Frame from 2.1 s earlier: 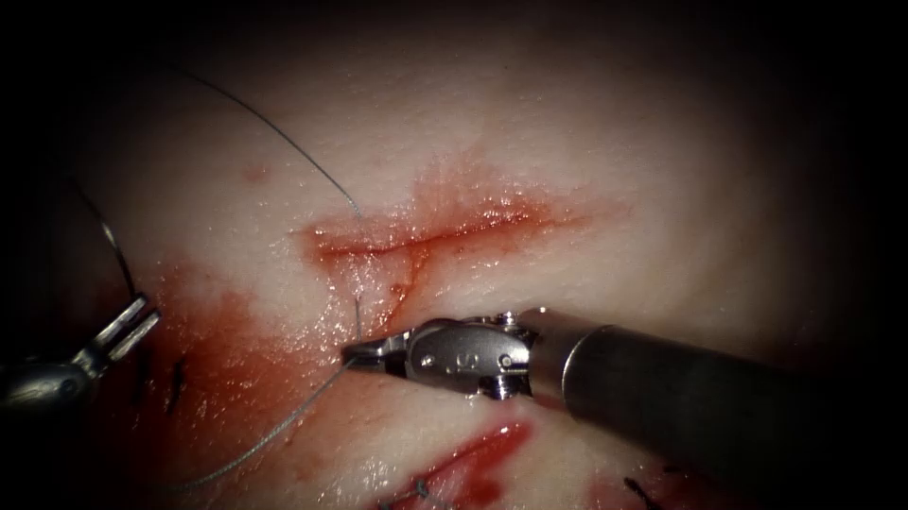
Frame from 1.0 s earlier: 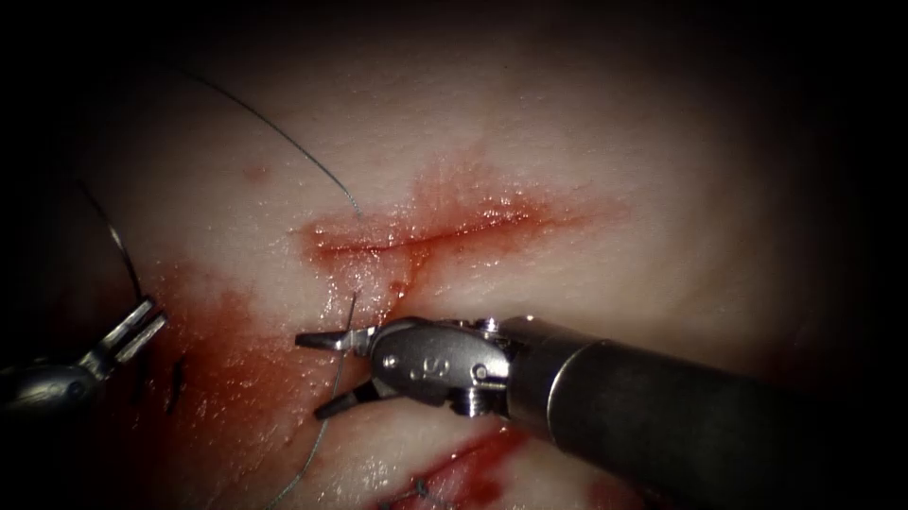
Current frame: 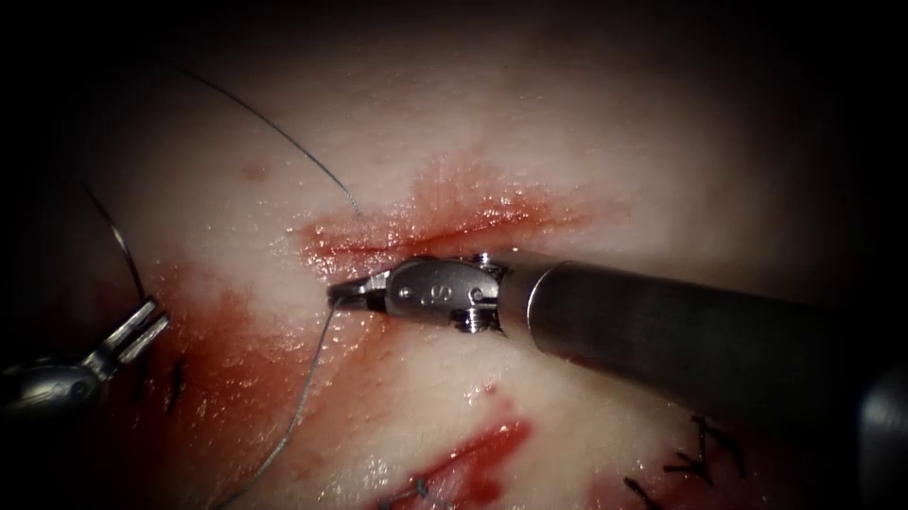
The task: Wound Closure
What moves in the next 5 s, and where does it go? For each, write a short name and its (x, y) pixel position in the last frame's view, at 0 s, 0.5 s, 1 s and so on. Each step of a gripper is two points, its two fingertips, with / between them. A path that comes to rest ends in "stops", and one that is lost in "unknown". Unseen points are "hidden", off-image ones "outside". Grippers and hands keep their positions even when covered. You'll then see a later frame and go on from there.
curved suture needle: (118, 238) (121, 225) (123, 194) (123, 186) (123, 190) (128, 188) (128, 190) (129, 191) (131, 194) stops
green suture thread: (315, 288) (325, 282) (330, 271) (332, 265) (332, 264) (331, 264) (327, 266) (336, 266) stops
left gripper: (153, 302)/(166, 319) (155, 283)/(168, 300) (157, 248)/(170, 264) (155, 236)/(168, 252) (155, 241)/(168, 256) (159, 239)/(172, 253) (161, 241)/(173, 257) (162, 244)/(174, 260) (165, 247)/(178, 263) stops
right gripper: (328, 292)/(331, 305) (350, 323)/(352, 334) outside (308, 448)/(335, 508) (333, 346)/(360, 413) (347, 268)/(370, 327) (330, 296)/(338, 326) (351, 376)/(355, 393) (338, 486)/(342, 489) (314, 458)/(341, 508) (319, 370)/(349, 433)

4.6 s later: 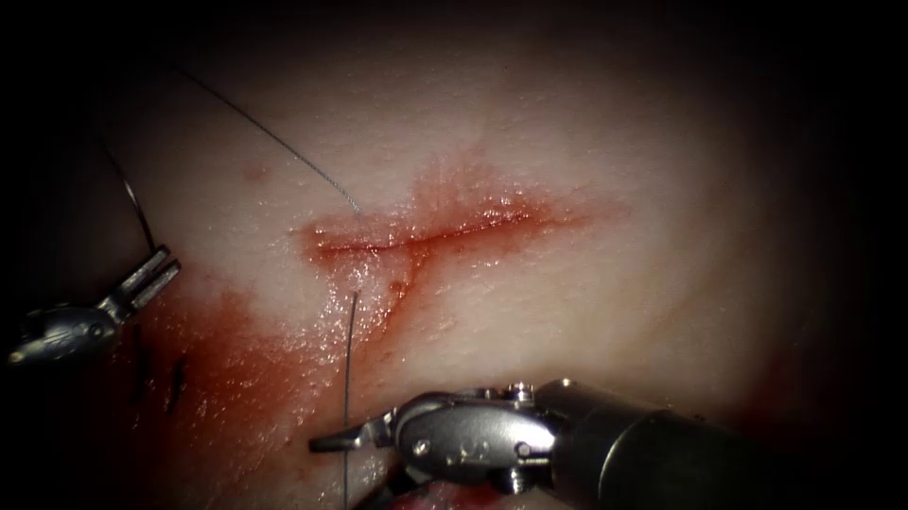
green suture thread: (335, 262) (334, 262) (333, 262) (321, 266) (336, 262) (332, 264) (340, 265) (343, 268) (353, 272) (367, 322) (373, 339)
right gripper: (309, 445)/(342, 508) (321, 351)/(350, 414) (333, 258)/(359, 319) (338, 299)/(342, 312) (343, 462)/(350, 476) (301, 508)/(326, 508) (321, 357)/(363, 424) (332, 271)/(363, 331) (360, 329)/(366, 341) (410, 508)/(416, 508) (398, 361)/(399, 390)

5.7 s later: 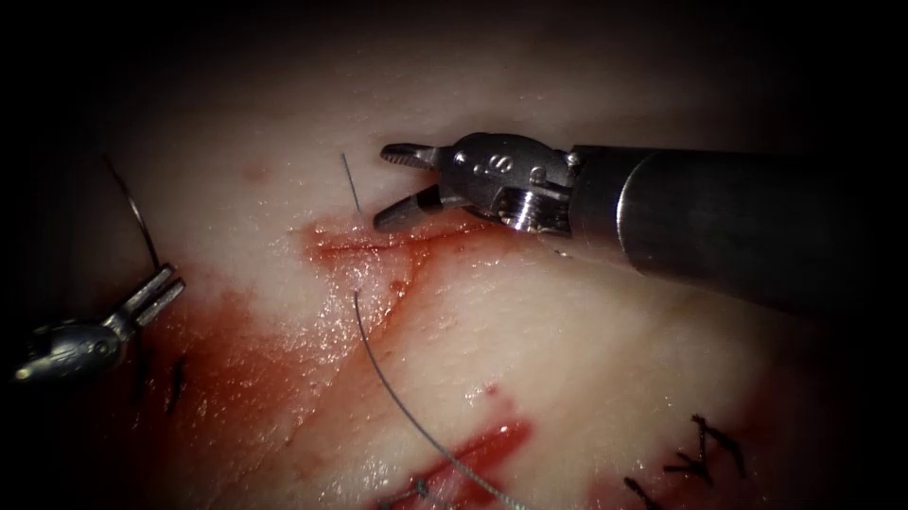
curved suture needle: (136, 211) (136, 213) (136, 214) (136, 215) (136, 215) (136, 215) (136, 213) (136, 209) (142, 164) (180, 146) (189, 144)
green suture thread: (380, 363) (381, 365) (382, 367) (381, 364) (375, 352) (372, 345) stops
left gripper: (170, 268)/(183, 283) (169, 269)/(182, 286) (169, 271)/(182, 288) (169, 272)/(181, 288) (169, 272)/(181, 288) (169, 271)/(182, 287) (170, 270)/(182, 286) (170, 265)/(181, 281) (170, 198)/(180, 212) (177, 162)/(227, 239) (260, 238)/(304, 329)
right gripper: (382, 152)/(375, 222) (370, 156)/(354, 209) (357, 165)/(338, 199) (339, 183)/(335, 194) (327, 155)/(324, 165) (324, 138)/(321, 147) (324, 133)/(321, 142) (324, 132)/(321, 140) (375, 94)/(363, 140) (425, 121)/(420, 154) (435, 132)/(432, 167)

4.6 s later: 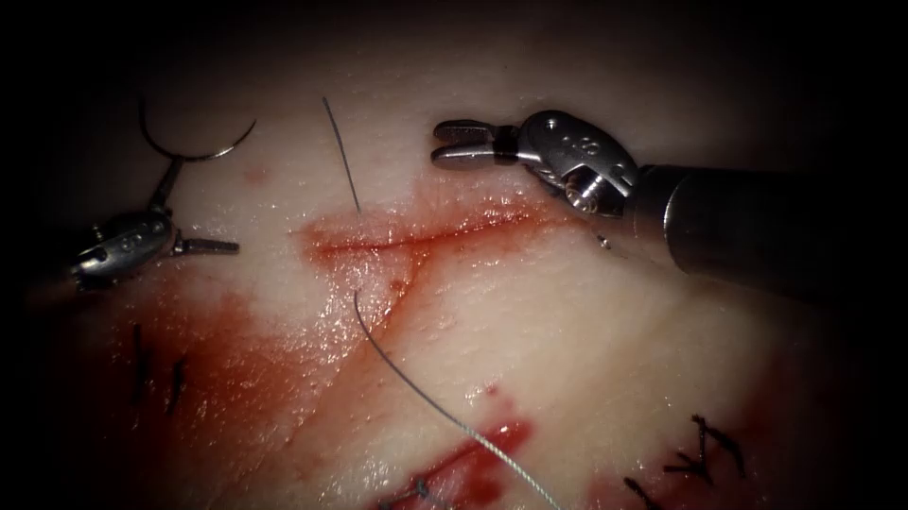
green suture thread: (376, 344) (376, 344) (376, 344) (376, 344) (376, 344) (379, 344) (353, 331) (333, 317) (317, 311) stops
left gripper: (179, 157)/(238, 249) (280, 258)/(320, 349) (382, 358)/(402, 448) (457, 377)/(469, 457) (516, 398)/(525, 469) (550, 449)/(552, 460) (472, 435)/(474, 447) (415, 413)/(417, 427) (377, 400)/(379, 414) (360, 399)/(362, 413) (328, 384)/(330, 398)
right gripper: (434, 130)/(431, 157) (435, 132)/(432, 169) (436, 135)/(433, 181) (430, 139)/(427, 186) (425, 143)/(422, 188) (426, 144)/(423, 190) (382, 215)/(403, 280) (321, 258)/(353, 328) (267, 286)/(305, 356) (237, 314)/(257, 351) (262, 308)/(268, 323)

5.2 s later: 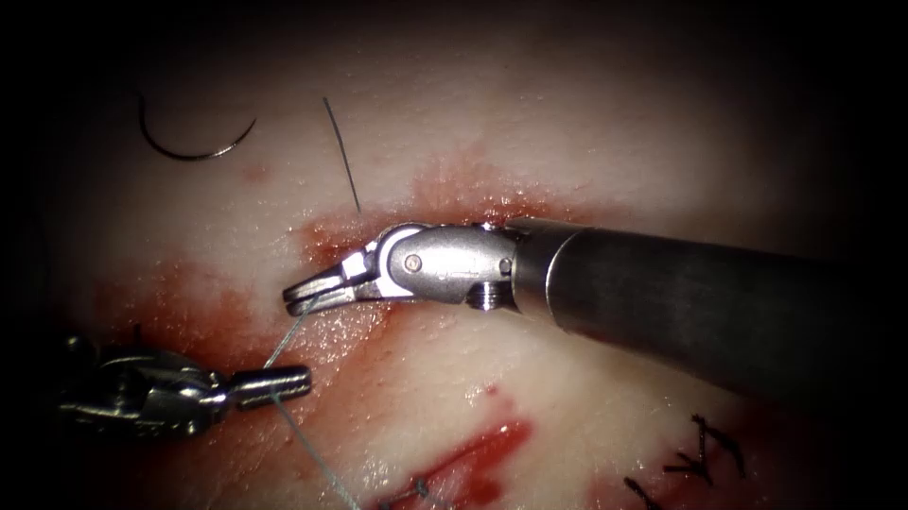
green suture thread: (315, 303) (328, 295) (328, 288) (328, 286) (322, 285) (278, 272) (254, 266) (252, 254) (245, 246) (256, 242) (274, 239)
left gripper: (308, 373)/(311, 387) (311, 316)/(321, 394) (365, 348)/(372, 427) (389, 388)/(390, 454) (396, 413)/(397, 436) (274, 379)/(277, 393) (200, 318)/(205, 332) (185, 277)/(190, 291) (185, 282)/(190, 295) (207, 275)/(213, 289) (241, 265)/(246, 280)
right gripper: (284, 295)/(289, 310) (304, 242)/(307, 256) (310, 200)/(313, 213) (312, 192)/(314, 205) (313, 194)/(315, 208) (335, 209)/(337, 223) (354, 227)/(356, 243) (376, 208)/(379, 242) (407, 157)/(415, 221) (371, 197)/(372, 209) (322, 205)/(324, 217)

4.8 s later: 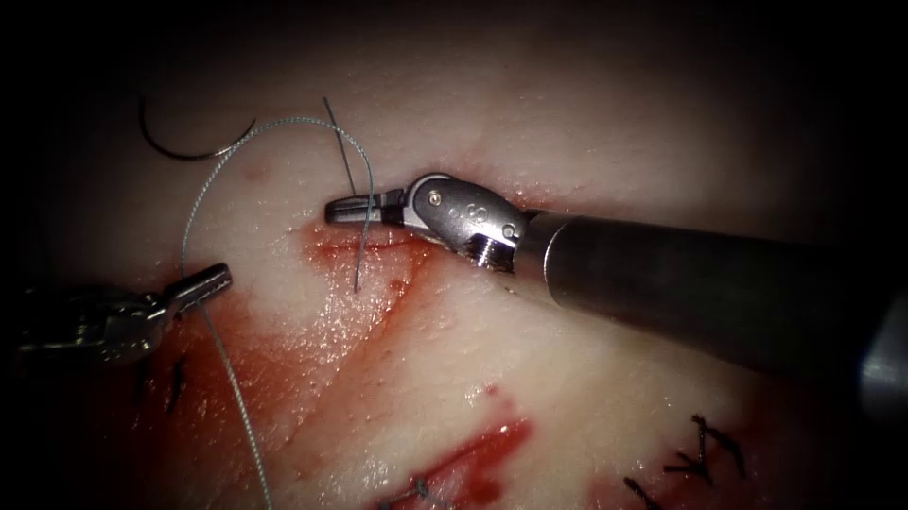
green suture thread: (265, 239) (288, 238) (321, 261) (335, 271) (324, 260) (336, 259) (335, 262) (337, 268) (340, 276) (314, 275) (304, 267)
left gripper: (226, 268)/(231, 282) (264, 261)/(268, 276) (343, 324)/(346, 339) (390, 347)/(392, 363) (350, 323)/(351, 340) (356, 312)/(358, 328) (375, 326)/(377, 342) (371, 348)/(372, 364) (362, 370)/(362, 387) (300, 262)/(302, 279) (294, 178)/(296, 196)
right gripper: (325, 207)/(326, 218) (318, 203)/(319, 215) (289, 208)/(291, 222) (265, 208)/(267, 222) (271, 211)/(273, 226) (275, 202)/(275, 218) (250, 180)/(259, 241) (261, 193)/(269, 261) (282, 214)/(287, 278) (284, 223)/(290, 287) (280, 229)/(287, 295)

